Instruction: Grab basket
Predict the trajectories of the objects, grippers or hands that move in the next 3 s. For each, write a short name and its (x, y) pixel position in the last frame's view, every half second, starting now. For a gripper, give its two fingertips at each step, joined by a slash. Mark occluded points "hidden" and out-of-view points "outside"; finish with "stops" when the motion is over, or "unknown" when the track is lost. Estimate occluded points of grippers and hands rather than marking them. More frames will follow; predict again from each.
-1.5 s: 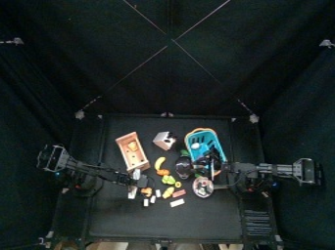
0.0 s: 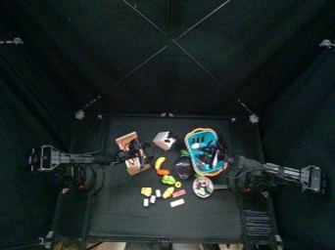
left gripper: (154, 158)/(150, 146) (157, 156)/(153, 144) (160, 154)/(157, 142) (162, 154)/(159, 142) (161, 159)/(158, 147) (159, 164)/(157, 151) (159, 168)/(156, 154)
right gripper: (197, 158)/(199, 149) (203, 156)/(204, 149) (209, 155)/(209, 148) (214, 154)/(213, 148) (215, 155)/(213, 149) stops

